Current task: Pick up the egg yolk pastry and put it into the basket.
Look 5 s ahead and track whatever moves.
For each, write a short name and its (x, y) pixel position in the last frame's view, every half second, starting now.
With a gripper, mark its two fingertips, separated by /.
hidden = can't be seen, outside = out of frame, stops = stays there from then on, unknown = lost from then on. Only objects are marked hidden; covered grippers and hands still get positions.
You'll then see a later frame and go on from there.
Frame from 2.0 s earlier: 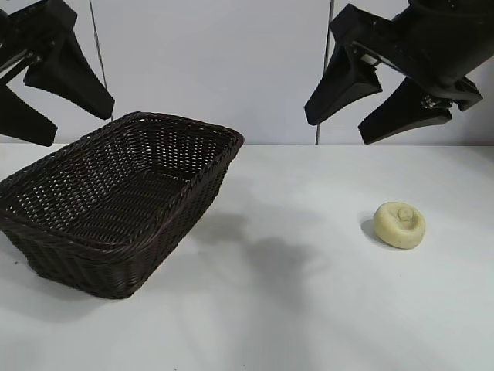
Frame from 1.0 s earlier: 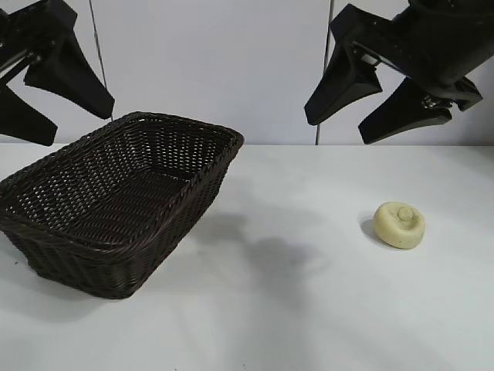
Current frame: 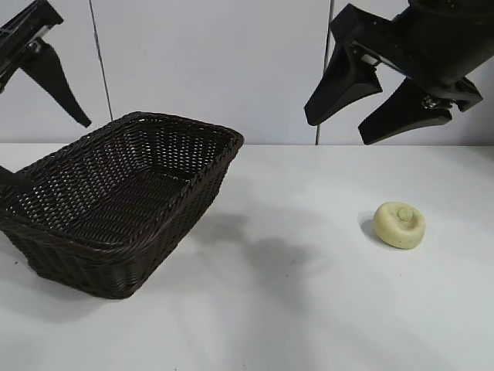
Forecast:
dark brown wicker basket: (120, 202) (120, 202) (120, 202) (120, 202) (125, 203) (137, 201) (161, 179) (169, 154) (177, 185) (184, 184) (184, 192)
robot's left gripper: (36, 182)/(79, 141) outside/(30, 174) outside/(40, 192) (17, 263)/(60, 228) (29, 275)/(54, 255) (49, 264)/(57, 257) (67, 217)/(75, 211) (62, 185)/(70, 179) (54, 196)/(63, 192) (75, 182)/(83, 179) (84, 181)/(91, 179)

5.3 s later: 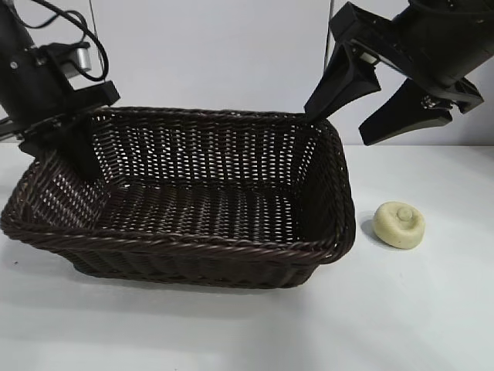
dark brown wicker basket: (184, 199) (190, 219) (192, 225) stops
robot's left gripper: (92, 186)/(99, 184) (108, 213)/(114, 212) (101, 215)/(127, 208) (61, 149)/(92, 146) outside/(15, 144) outside outside outside stops
robot's right gripper: (318, 123)/(353, 138) (318, 123)/(353, 138) (318, 124)/(353, 138) (319, 124)/(354, 138) (319, 125)/(355, 139) (319, 125)/(355, 139) (319, 127)/(355, 141) (319, 131)/(355, 146) (319, 132)/(355, 147) (319, 128)/(354, 143) (351, 107)/(390, 117)

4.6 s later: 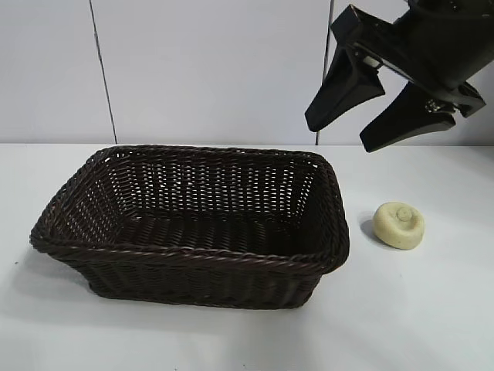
pale yellow egg yolk pastry: (399, 225) (399, 225) (399, 225) (399, 225) (399, 225) (399, 225) (400, 222) (401, 173) (369, 140) (306, 121) (229, 136)
robot's right gripper: (319, 130)/(354, 144) (364, 106)/(403, 115) (439, 113)/(480, 123) (409, 152)/(446, 163) (382, 210)/(417, 222) (381, 216)/(413, 228) (394, 224)/(400, 226) (405, 156)/(410, 158) (407, 115)/(412, 117) (298, 118)/(303, 120) (212, 126)/(217, 127)

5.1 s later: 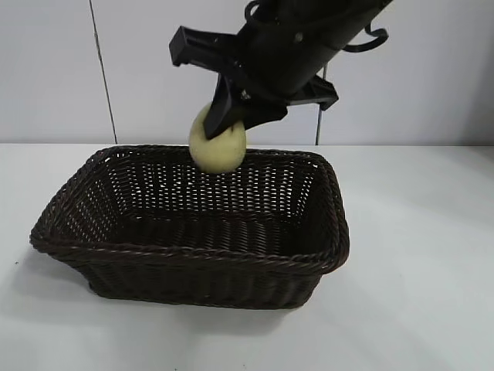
pale yellow egg yolk pastry: (218, 138) (218, 211) (217, 232) stops
robot's right gripper: (210, 137)/(215, 138) (211, 212)/(216, 212) (199, 209)/(227, 211) (194, 169)/(225, 173) (217, 152)/(248, 158) (309, 100)/(338, 107) (449, 126)/(485, 130) (478, 138)/outside outside outside outside

